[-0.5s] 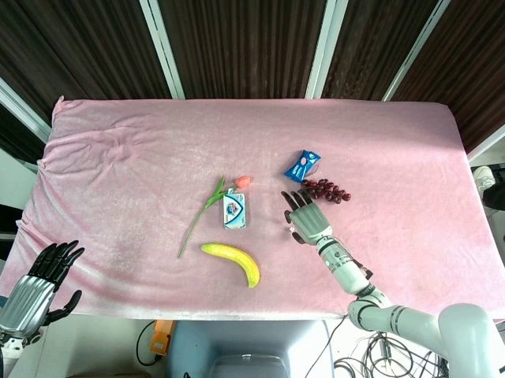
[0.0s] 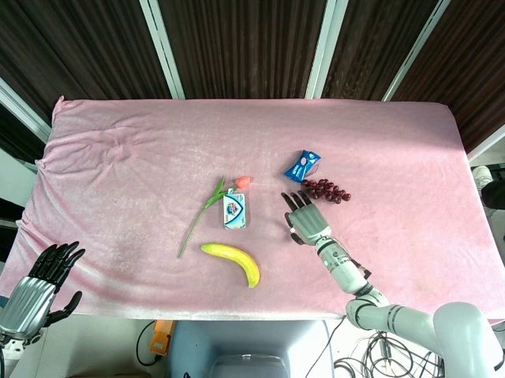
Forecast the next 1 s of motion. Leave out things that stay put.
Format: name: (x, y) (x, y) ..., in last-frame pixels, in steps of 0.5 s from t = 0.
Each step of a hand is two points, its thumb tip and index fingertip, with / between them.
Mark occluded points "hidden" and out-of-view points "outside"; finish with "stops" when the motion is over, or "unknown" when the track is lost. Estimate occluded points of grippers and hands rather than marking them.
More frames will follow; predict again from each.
small white die: (293, 230) (290, 231) (309, 228)
right robot hand: (292, 234)/(290, 226) (287, 234)/(290, 227) (315, 224)/(304, 183)

